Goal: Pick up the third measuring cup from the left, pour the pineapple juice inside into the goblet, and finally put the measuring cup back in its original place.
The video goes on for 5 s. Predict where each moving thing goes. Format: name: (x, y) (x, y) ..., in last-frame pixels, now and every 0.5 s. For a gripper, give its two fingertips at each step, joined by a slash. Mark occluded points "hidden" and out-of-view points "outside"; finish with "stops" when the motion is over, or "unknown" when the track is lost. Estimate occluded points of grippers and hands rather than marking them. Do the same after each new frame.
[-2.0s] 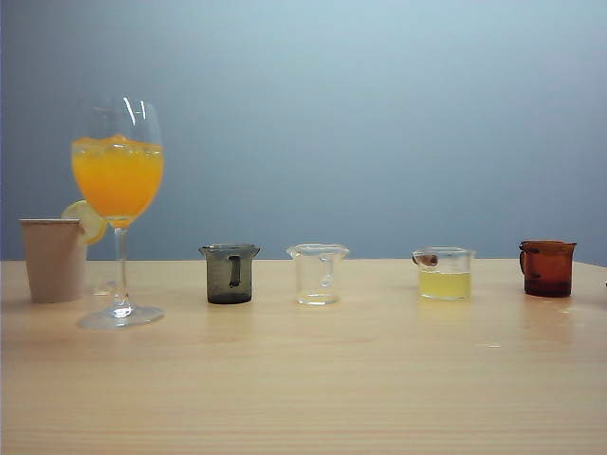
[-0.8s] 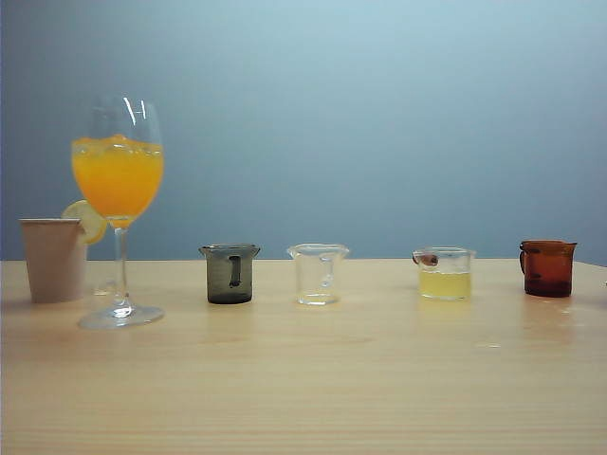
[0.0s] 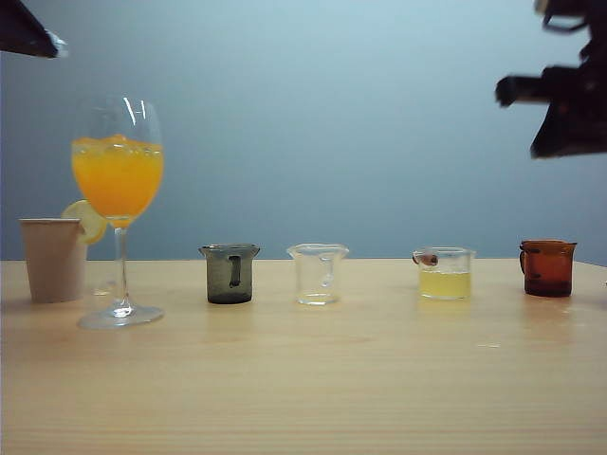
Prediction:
clear measuring cup with wooden handle: (444, 273) (444, 273) (444, 273) (444, 273) (444, 273) (444, 273) (444, 270) (437, 247) (389, 178) (342, 110) (279, 53)
robot's left gripper: (55, 50)/(55, 50) (101, 62)/(101, 62) (107, 48)/(107, 48) (112, 61)/(112, 61) (112, 63)/(112, 63) (112, 63)/(112, 63) (112, 64)/(112, 64) (97, 69)/(97, 69) (72, 16)/(72, 16) outside (7, 0)/(7, 0)
robot's right gripper: (529, 149)/(533, 149) (485, 244)/(488, 244) (432, 265)/(501, 264) (417, 273)/(485, 272) (403, 279)/(466, 278) (398, 281)/(461, 279) (410, 285)/(456, 283) (408, 255)/(453, 254) (382, 194)/(426, 195) (302, 115)/(343, 123) (237, 55)/(281, 68)

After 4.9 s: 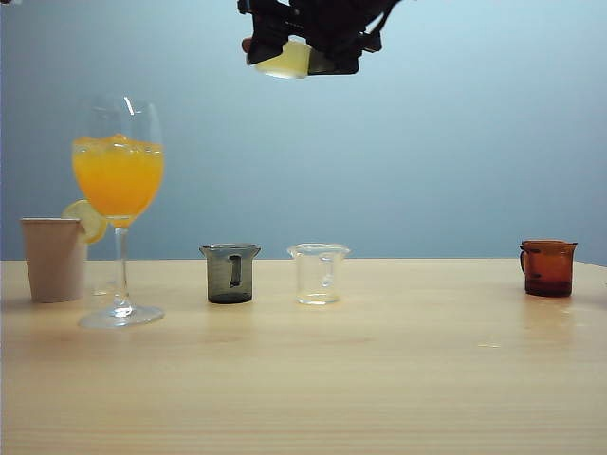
clear measuring cup with wooden handle: (282, 52) (256, 62) (247, 61) (222, 64) (195, 67) (180, 70) (177, 66) (167, 60) (163, 56) stops
robot's right gripper: (244, 59)/(287, 70) (220, 67)/(266, 80) (209, 64)/(256, 78) (188, 73)/(234, 86) (150, 76)/(199, 89) (144, 83)/(190, 87) (145, 86)/(189, 84) (135, 82)/(176, 70) (134, 81)/(171, 64) (137, 83)/(171, 61) (138, 82)/(169, 56)

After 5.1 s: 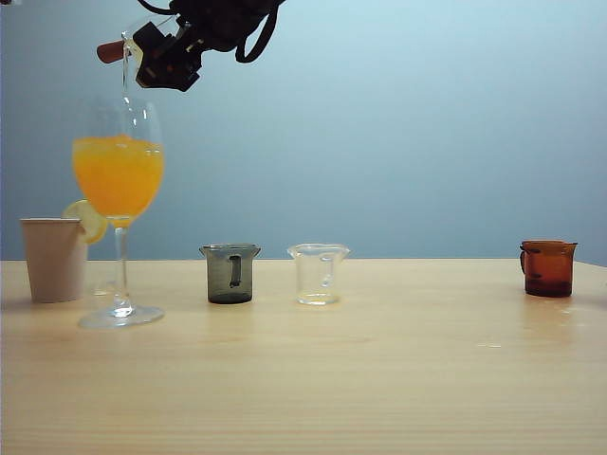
clear measuring cup with wooden handle: (159, 53) (159, 52) (159, 50) (158, 49) (154, 46) (153, 45) (153, 45) (152, 44) (149, 42) (147, 40) (146, 35)
robot's right gripper: (138, 81)/(169, 55) (140, 82)/(167, 53) (142, 84)/(166, 51) (143, 84)/(165, 49) (142, 83)/(163, 48) (143, 84)/(162, 47) (144, 85)/(161, 45) (145, 86)/(158, 44) (146, 87)/(156, 43) (144, 87)/(149, 40) (144, 78)/(147, 28)

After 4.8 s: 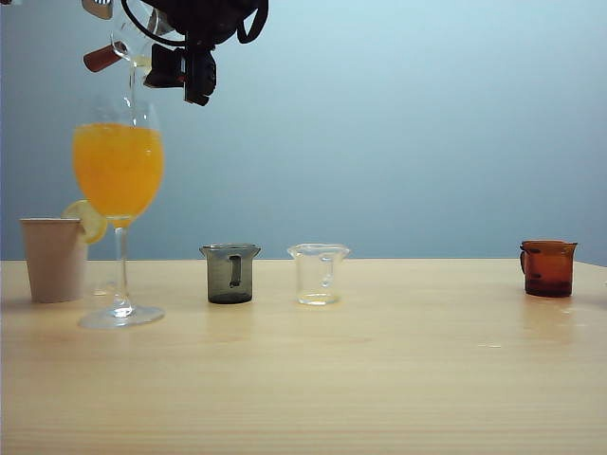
clear measuring cup with wooden handle: (146, 37) (146, 33) (139, 26) (137, 26) (137, 27) (132, 26) (157, 27) (260, 51) (336, 103) (407, 179) (423, 231)
robot's right gripper: (145, 83)/(148, 34) (146, 79)/(145, 28) (138, 70)/(134, 16) (136, 68)/(128, 12) (138, 68)/(125, 12) (133, 67)/(122, 11) (139, 62)/(158, 20) (222, 77)/(258, 67) (302, 127)/(337, 123) (388, 195)/(434, 193) (394, 246)/(440, 247)

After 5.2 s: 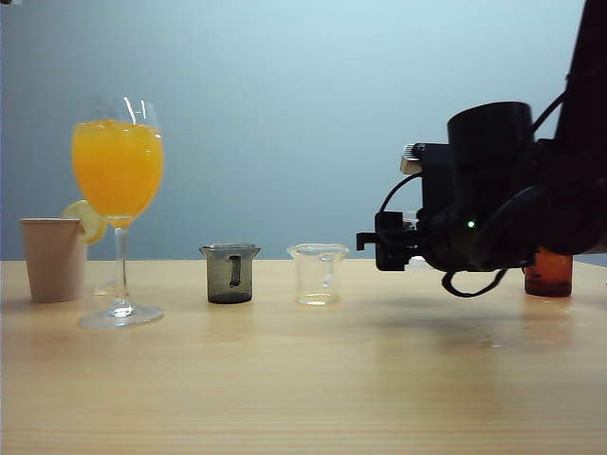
clear measuring cup with wooden handle: (414, 243) (411, 259) (418, 274) stops
robot's left gripper: (7, 0)/(7, 0) (7, 0)/(7, 0) (7, 0)/(7, 0) (7, 0)/(7, 0) (7, 0)/(7, 0) (7, 0)/(7, 0) (7, 0)/(7, 0) outside outside outside outside
robot's right gripper: (388, 250)/(433, 250) (394, 277)/(438, 274) (396, 285)/(439, 283) (386, 286)/(448, 282) (394, 282)/(460, 280) (454, 210)/(459, 211) (490, 128)/(494, 128) (582, 71)/(586, 72) (605, 184)/outside outside outside

